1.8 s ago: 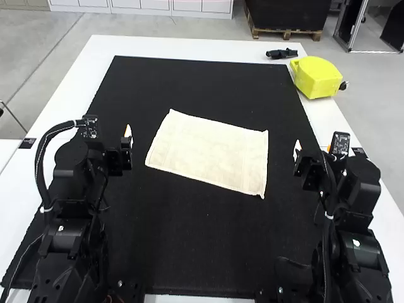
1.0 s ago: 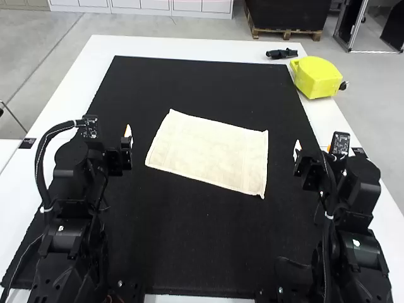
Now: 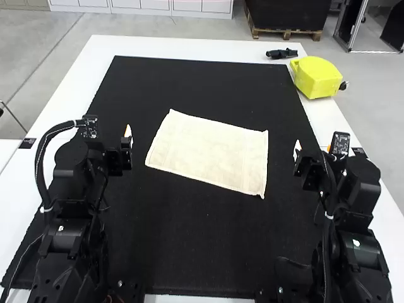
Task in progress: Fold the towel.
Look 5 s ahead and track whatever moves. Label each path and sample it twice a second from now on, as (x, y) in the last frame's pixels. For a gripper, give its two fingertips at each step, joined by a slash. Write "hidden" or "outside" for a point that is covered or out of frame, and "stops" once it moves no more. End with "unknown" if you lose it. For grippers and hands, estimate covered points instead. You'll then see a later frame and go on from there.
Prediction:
robot's left gripper: (96, 130)/(128, 128) (96, 130)/(128, 128) (96, 130)/(128, 128) (94, 122)/(127, 123) (68, 100)/(108, 100) (72, 110)/(110, 119) (93, 112)/(125, 132) (97, 104)/(131, 122) (94, 81)/(131, 99) (85, 18)/(126, 38) outside/(128, 5)
robot's right gripper: (300, 142)/(331, 143) (300, 142)/(331, 143) (300, 142)/(331, 143) (300, 140)/(331, 141) (312, 120)/(347, 121) (315, 124)/(353, 117) (301, 139)/(332, 120) (298, 133)/(330, 116) (317, 125)/(354, 115) (338, 66)/(386, 49) (370, 12)/outside

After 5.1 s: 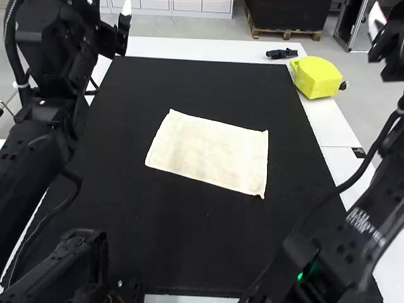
robot's left gripper: outside outside outside outside (91, 11)/(129, 23) (120, 74)/(146, 81) (143, 100)/(164, 109) (150, 98)/(171, 105) (165, 114)/(185, 120) (166, 115)/(185, 120) (160, 115)/(179, 119)
robot's right gripper: (377, 5)/outside outside outside outside (298, 7)/(327, 11) (258, 79)/(282, 73) (250, 106)/(271, 100) (255, 122)/(276, 118) (257, 126)/(277, 122) (255, 135)/(274, 131) (255, 136)/(275, 131)

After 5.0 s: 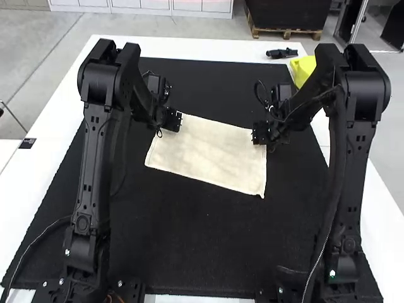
cream towel: (211, 152) (210, 152) (210, 152) (210, 152) (210, 144) (206, 142) (206, 149) (206, 157) (205, 162) (206, 166) (206, 169)
robot's left gripper: (160, 115)/(179, 119) (165, 119)/(174, 120) (171, 122)/(171, 122) (169, 123)/(169, 123) (168, 107)/(168, 107) (158, 107)/(159, 107) (156, 117)/(156, 117) (155, 130)/(155, 130) (153, 146)/(153, 146) (151, 152)/(156, 154) (142, 137)/(164, 146)
robot's right gripper: (255, 136)/(275, 131) (260, 135)/(267, 133) (262, 134)/(262, 134) (263, 134)/(263, 134) (268, 115)/(268, 115) (265, 116)/(265, 116) (266, 128)/(266, 128) (265, 147)/(265, 147) (263, 166)/(263, 166) (263, 170)/(266, 169) (259, 163)/(281, 154)

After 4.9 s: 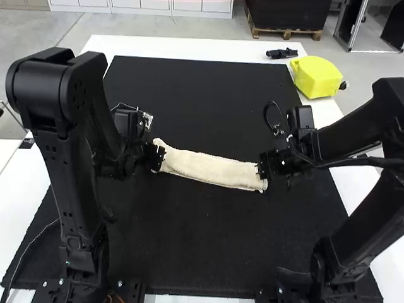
cream towel: (206, 169) (206, 169) (206, 169) (206, 169) (209, 168) (240, 165) (253, 157) (248, 155) (239, 154) (230, 154) (226, 158)
robot's left gripper: (142, 141)/(164, 150) (141, 134)/(164, 143) (141, 133)/(164, 143) (141, 133)/(164, 142) (141, 133)/(164, 142) (141, 133)/(164, 143) (146, 134)/(168, 144) (145, 134)/(168, 144) (145, 134)/(167, 145) (145, 134)/(167, 144) (150, 134)/(172, 145)
robot's right gripper: (258, 167)/(279, 158) (258, 162)/(278, 154) (250, 168)/(270, 158) (253, 170)/(263, 166) (260, 167)/(260, 167) (293, 160)/(293, 160) (308, 136)/(308, 136) (289, 128)/(289, 128) (264, 125)/(264, 125) (232, 128)/(232, 128) (223, 139)/(223, 139)

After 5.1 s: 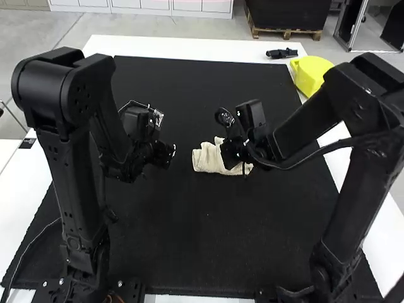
robot's left gripper: (151, 134)/(173, 145) (151, 134)/(173, 144) (151, 134)/(173, 144) (151, 133)/(173, 144) (151, 133)/(173, 144) (158, 134)/(180, 146) (158, 135)/(180, 146) (157, 130)/(180, 141) (141, 110)/(166, 116) (140, 103)/(165, 109) (140, 103)/(165, 109)
robot's right gripper: (223, 142)/(223, 142) (221, 135)/(221, 135) (218, 141)/(218, 141) (205, 145)/(221, 127) (209, 122)/(228, 101) (243, 111)/(246, 108) (235, 123)/(235, 123) (220, 117)/(220, 117) (211, 129)/(211, 129) (203, 135)/(203, 135) (206, 138)/(206, 138)

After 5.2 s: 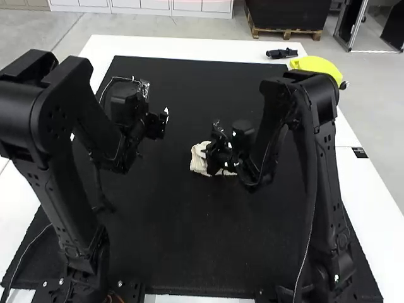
robot's left gripper: (140, 103)/(165, 109) (139, 99)/(164, 105) (139, 102)/(164, 109) (139, 102)/(164, 109) (137, 99)/(163, 107) (137, 100)/(163, 107) (135, 96)/(161, 102) (130, 100)/(156, 105) (115, 90)/(143, 92) (93, 58)/(126, 58) (69, 37)/(110, 35)
robot's right gripper: (198, 146)/(198, 146) (201, 156)/(201, 156) (204, 143)/(204, 143) (209, 129)/(209, 129) (203, 136)/(203, 136) (202, 143)/(202, 143) (208, 113)/(208, 113) (244, 102)/(244, 102) (289, 73)/(289, 73) (318, 51)/(318, 51) (335, 45)/(335, 45)

